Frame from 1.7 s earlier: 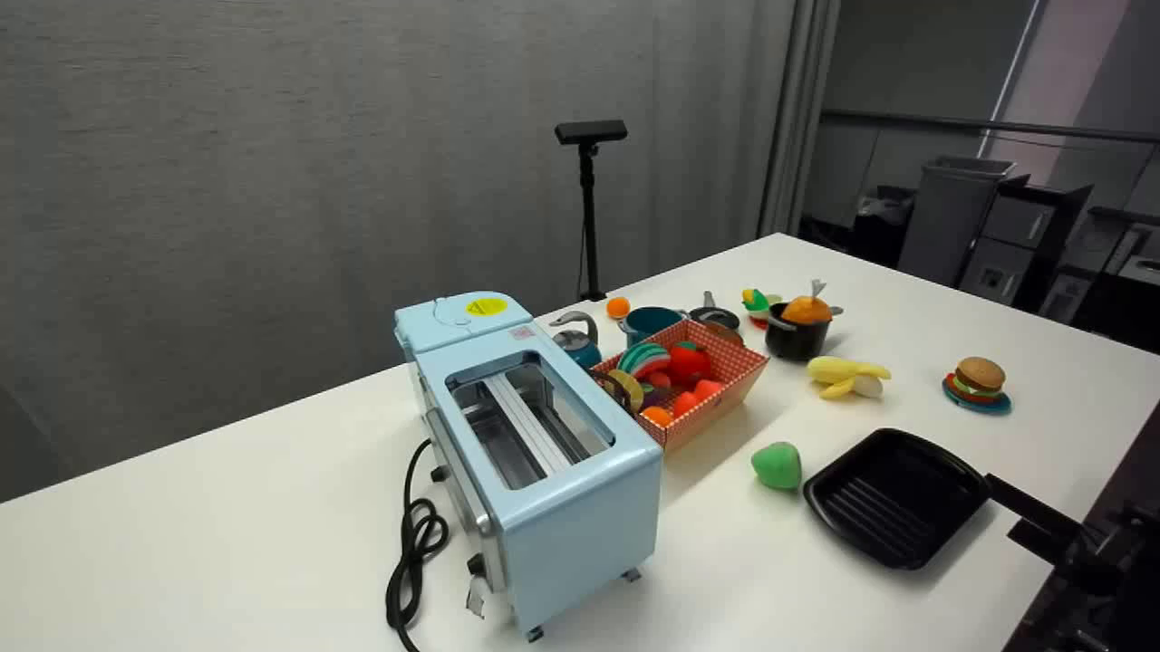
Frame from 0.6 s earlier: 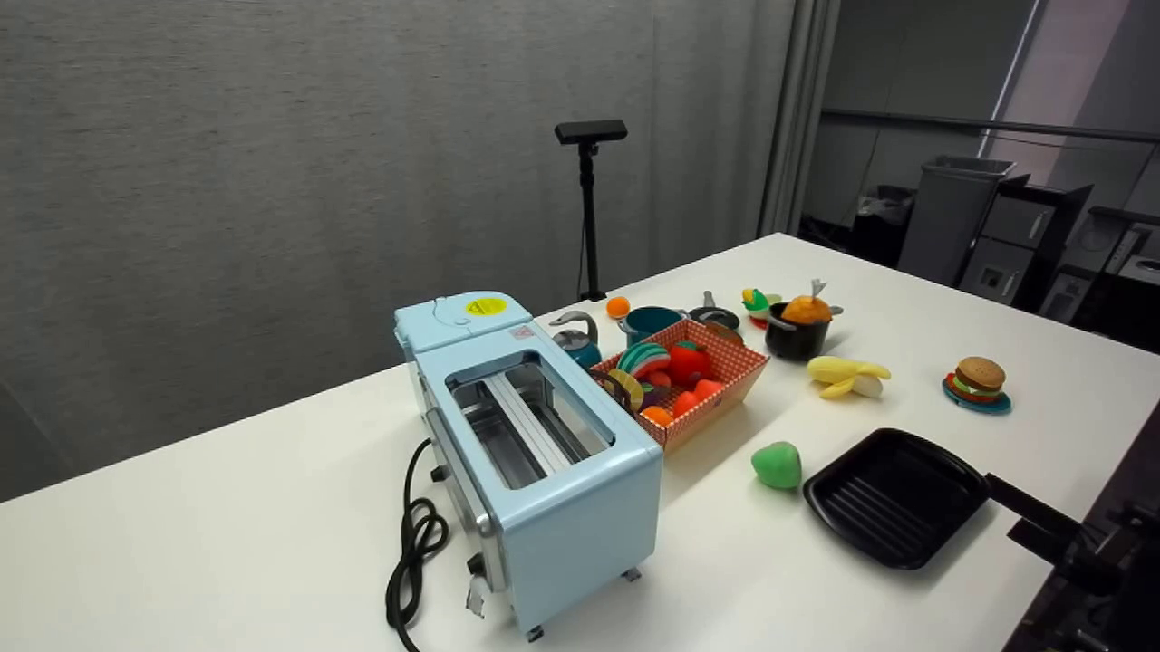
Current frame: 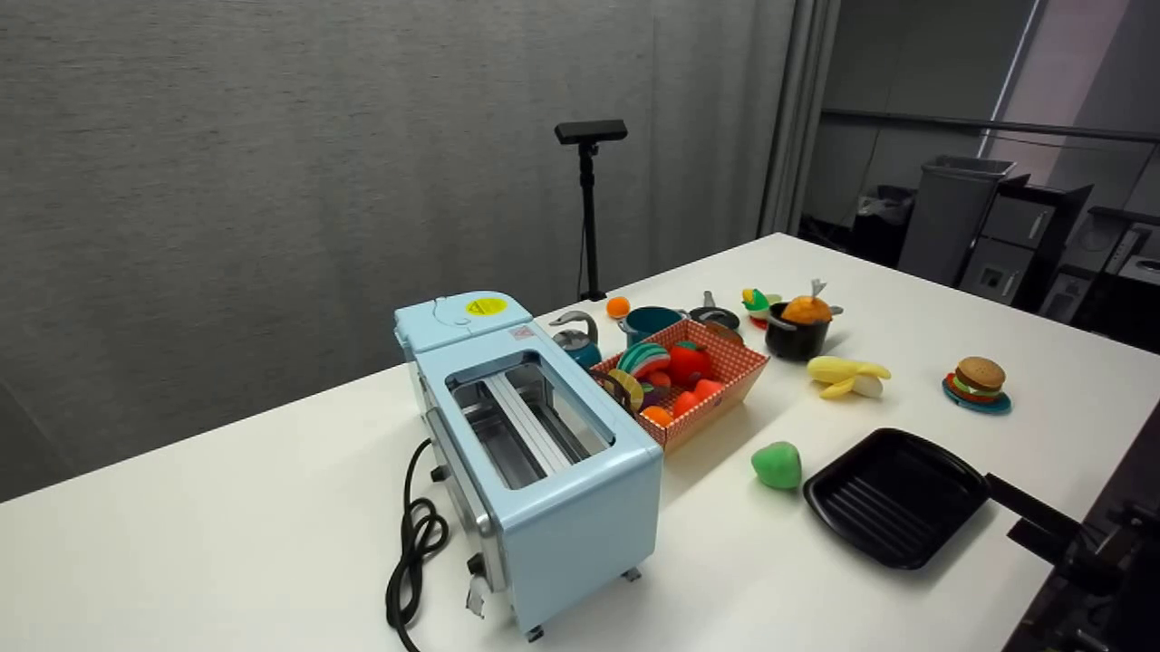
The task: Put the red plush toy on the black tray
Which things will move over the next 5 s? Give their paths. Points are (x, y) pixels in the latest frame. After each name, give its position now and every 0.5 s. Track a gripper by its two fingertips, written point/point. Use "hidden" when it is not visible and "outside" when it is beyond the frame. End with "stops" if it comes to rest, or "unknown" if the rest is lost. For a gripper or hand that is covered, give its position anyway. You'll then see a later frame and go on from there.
gripper: outside outside outside outside outside outside (1155, 110)/(1145, 120) (1120, 119)/(1105, 129) (930, 185)/(907, 200) (819, 224)/(793, 241) (740, 253)/(716, 278)

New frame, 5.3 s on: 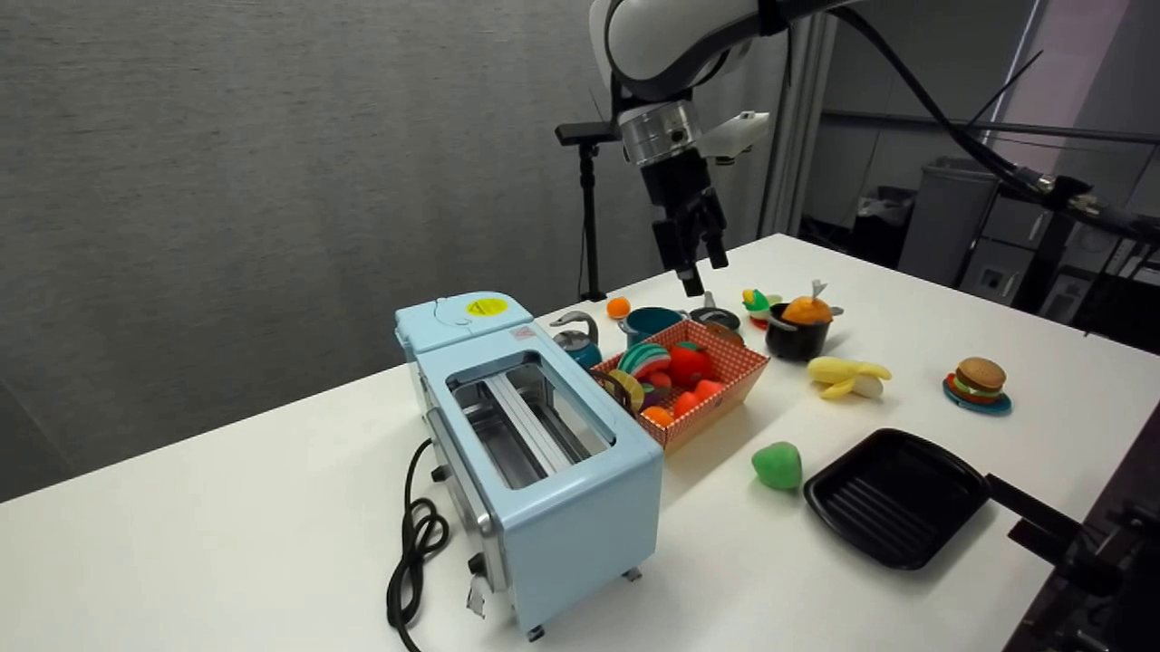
gripper: (721, 265)/(698, 292) (724, 263)/(701, 290) (702, 255)/(682, 283) (683, 258)/(666, 284) (695, 279)/(679, 306) (712, 299)/(697, 327) (729, 300)/(713, 329) (726, 300)/(711, 329) (687, 299)/(673, 328) (684, 315)/(674, 344) (687, 342)/(683, 372)

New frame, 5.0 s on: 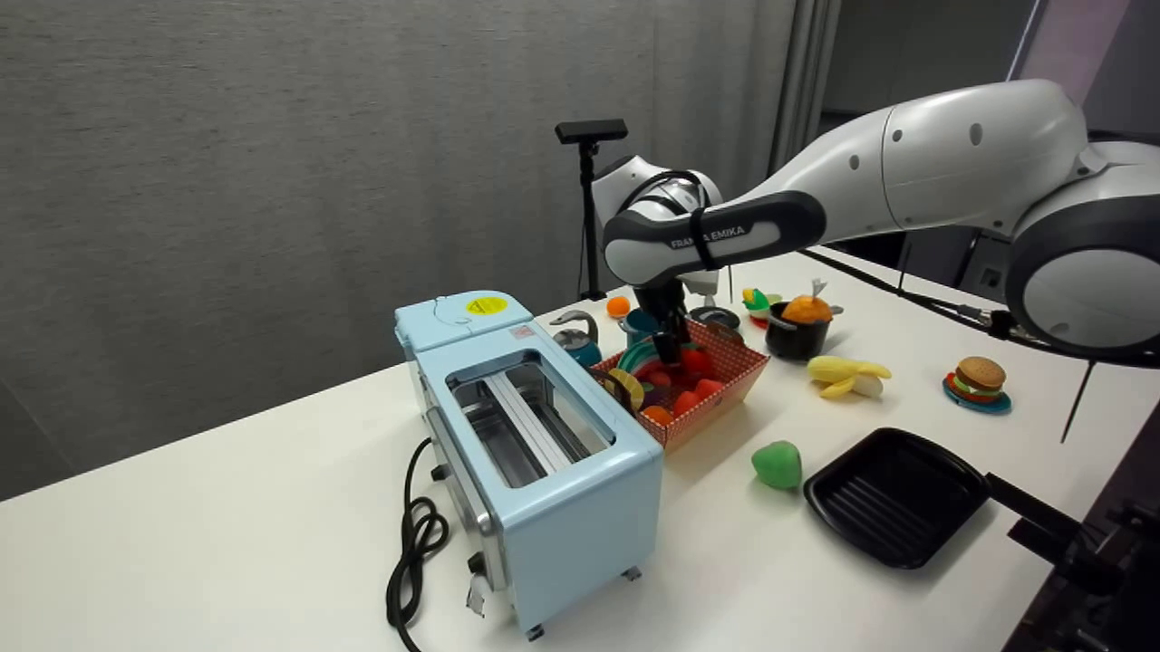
red plush tomato: (687, 362) (687, 362) (687, 362) (689, 362) (692, 362) (696, 364) (696, 364) (695, 364) (676, 368) (663, 352) (651, 337)
plush watermelon slice: (643, 362) (643, 362) (643, 362) (645, 362) (649, 360) (651, 360) (649, 360) (648, 361) (634, 368) (628, 370) (621, 373)
gripper: (687, 342)/(683, 372) (697, 338)/(697, 366) (703, 336)/(705, 361) (707, 337)/(709, 363) (712, 335)/(715, 364) (715, 342)/(717, 364) (717, 354)/(718, 359) (715, 355)/(715, 356) (693, 350)/(693, 351) (684, 340)/(684, 341) (673, 322)/(673, 323)

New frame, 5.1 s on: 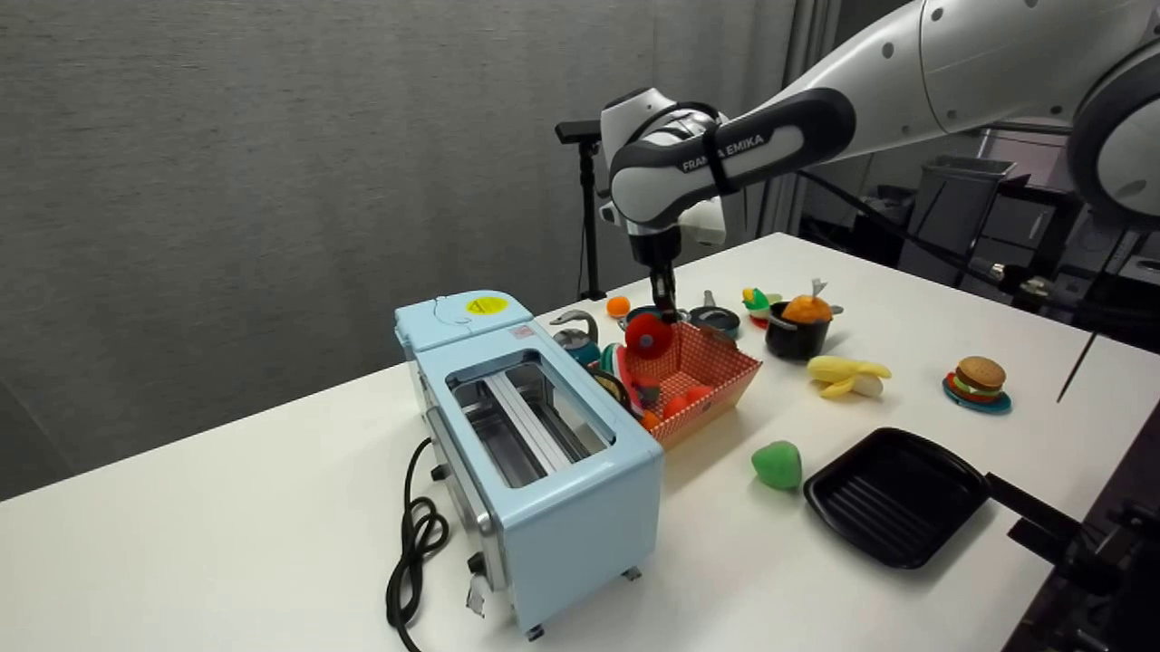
red plush tomato: (649, 335) (655, 324) (682, 333) (743, 368) (822, 416) (894, 494) (905, 503) (910, 478) stops
gripper: (673, 319)/(673, 320) (678, 306)/(678, 307) (704, 312)/(704, 313) (761, 341)/(761, 342) (839, 391)/(840, 392) (933, 434)/(943, 452) (960, 432)/(987, 480) stops

